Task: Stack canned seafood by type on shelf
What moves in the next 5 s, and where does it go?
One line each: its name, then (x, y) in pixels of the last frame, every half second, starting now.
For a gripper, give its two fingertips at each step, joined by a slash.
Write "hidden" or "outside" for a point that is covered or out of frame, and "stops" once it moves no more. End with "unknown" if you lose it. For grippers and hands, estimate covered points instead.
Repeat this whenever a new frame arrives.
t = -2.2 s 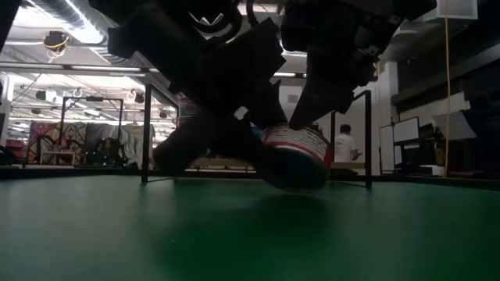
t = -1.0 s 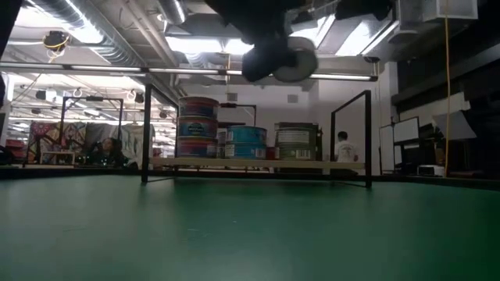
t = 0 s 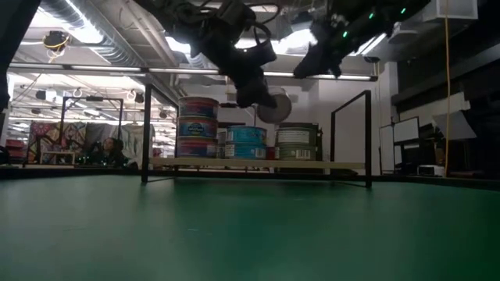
red seafood can: (273, 105) (270, 119) (270, 126) (268, 128) (267, 130) (265, 135) (263, 140) stops
robot's left gripper: (276, 99)/(277, 105) (274, 120)/(275, 126) (276, 123)/(276, 129) (276, 121)/(276, 131) (279, 119)/(279, 130) (279, 112)/(280, 121) (282, 110)/(283, 118) (304, 94)/(305, 102) (326, 73)/(326, 78) (336, 57)/(335, 57) (338, 52)/(337, 51)
robot's right gripper: (293, 73)/(295, 76) (277, 100)/(280, 102) (277, 105)/(280, 108) (282, 113)/(285, 115) (282, 113)/(285, 116) (283, 115)/(286, 117) (285, 116)/(287, 119) (296, 81)/(299, 85) (358, 20)/(354, 31) outside outside

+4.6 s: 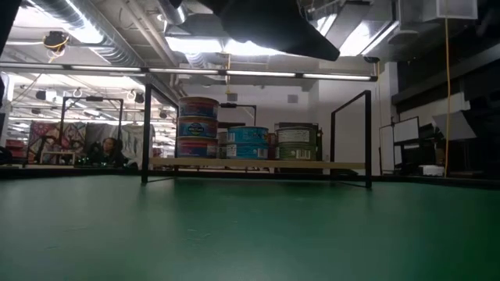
blue seafood can: hidden hidden hidden hidden hidden (482, 187) (462, 186) (442, 185) (391, 176) (372, 170) (360, 162)
robot's left gripper: (337, 54)/(336, 54) (338, 52)/(337, 51) (337, 54)/(336, 52) (334, 58)/(334, 55) (334, 57)/(334, 55) (335, 57)/(334, 55) (335, 57)/(334, 55) (356, 52)/(348, 60) (370, 98)/(358, 122) (353, 111)/(336, 139) (345, 112)/(324, 143)
robot's right gripper: outside outside outside outside outside outside outside (488, 177)/(488, 177) (397, 156)/(397, 156) (375, 141)/(375, 141) (360, 120)/(360, 120)

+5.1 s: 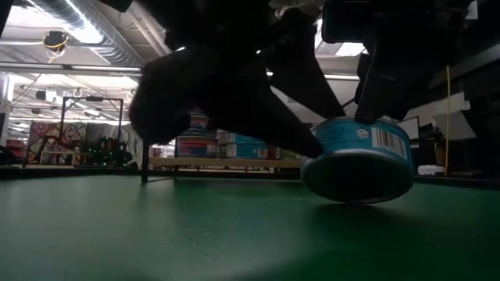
blue seafood can: (358, 160) (345, 156) (332, 152) (331, 151) (311, 97) (288, 94) (264, 104) (250, 111) (249, 112) (247, 115) (247, 116)
robot's left gripper: (340, 117)/(317, 148) (337, 116)/(316, 147) (331, 120)/(312, 149) (327, 126)/(315, 144) (316, 82)/(312, 98) (277, 60)/(275, 74) (264, 90)/(262, 102) (253, 103)/(250, 115) (251, 101)/(250, 117) (248, 102)/(252, 119) (256, 101)/(256, 118)
robot's right gripper: (360, 119)/(360, 119) (352, 109)/(352, 109) (334, 103)/(334, 103) (337, 99)/(337, 106) (351, 55)/(349, 75) (368, 35)/(367, 51) (376, 45)/(374, 59) stops

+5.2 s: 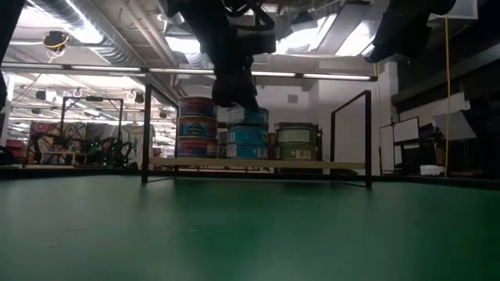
blue seafood can: hidden hidden hidden hidden hidden hidden hidden (498, 161) (493, 170) (488, 179) (484, 185)
robot's left gripper: (257, 97)/(258, 112) (256, 93)/(258, 108) (266, 81)/(269, 94) (274, 80)/(278, 88) (274, 80)/(278, 89) (274, 80)/(278, 88) (274, 80)/(278, 88) (277, 81)/(280, 88) (288, 70)/(295, 74) stops
robot's right gripper: (376, 45)/(374, 59) (400, 39)/(394, 55) outside outside outside outside outside outside outside outside outside

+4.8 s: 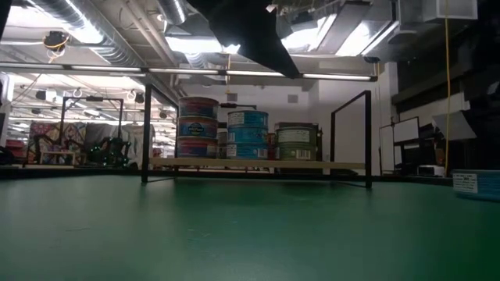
blue seafood can: (484, 185) (484, 185) (480, 185) (478, 185) (476, 186) (467, 184) (435, 178) (391, 168) (353, 156) (350, 150) (320, 74)
robot's left gripper: (290, 71)/(296, 74) (290, 71)/(296, 74) (290, 71)/(296, 74) (290, 71)/(296, 74) (290, 71)/(296, 74) (292, 70)/(298, 72) (347, 58)/(350, 64) (368, 114)/(361, 145) (362, 128)/(356, 160) (359, 132)/(355, 150) (326, 60)/(324, 75)
robot's right gripper: outside outside outside outside outside outside (463, 164)/(463, 164) (392, 140)/(392, 140) (350, 111)/(350, 111) (361, 98)/(358, 112) (366, 41)/(363, 57)

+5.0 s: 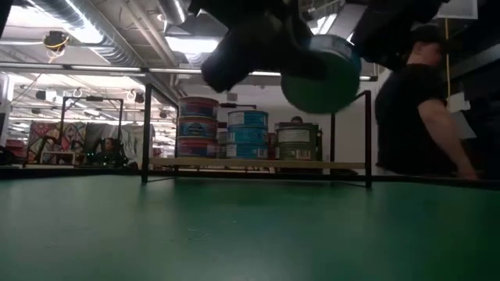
blue seafood can: (320, 74) (299, 68) (268, 86) (251, 97) (248, 99) (250, 97) (249, 96) (247, 101) stops
robot's left gripper: (326, 60)/(324, 75) (300, 53)/(298, 66) (271, 76)/(268, 87) (255, 92)/(252, 103) (252, 92)/(246, 109) (252, 81)/(246, 101) (249, 81)/(243, 99) (239, 94)/(231, 109) (239, 95)/(230, 110) (245, 77)/(240, 93) (244, 62)/(243, 71)
robot's right gripper: (366, 41)/(363, 57) (377, 20)/(374, 35) (408, 46)/(403, 58) (408, 46)/(403, 58) (407, 45)/(403, 57) (408, 46)/(403, 58) (415, 46)/(409, 58) (419, 45)/(413, 57) (429, 40)/(422, 54) (486, 14)/(471, 35) outside

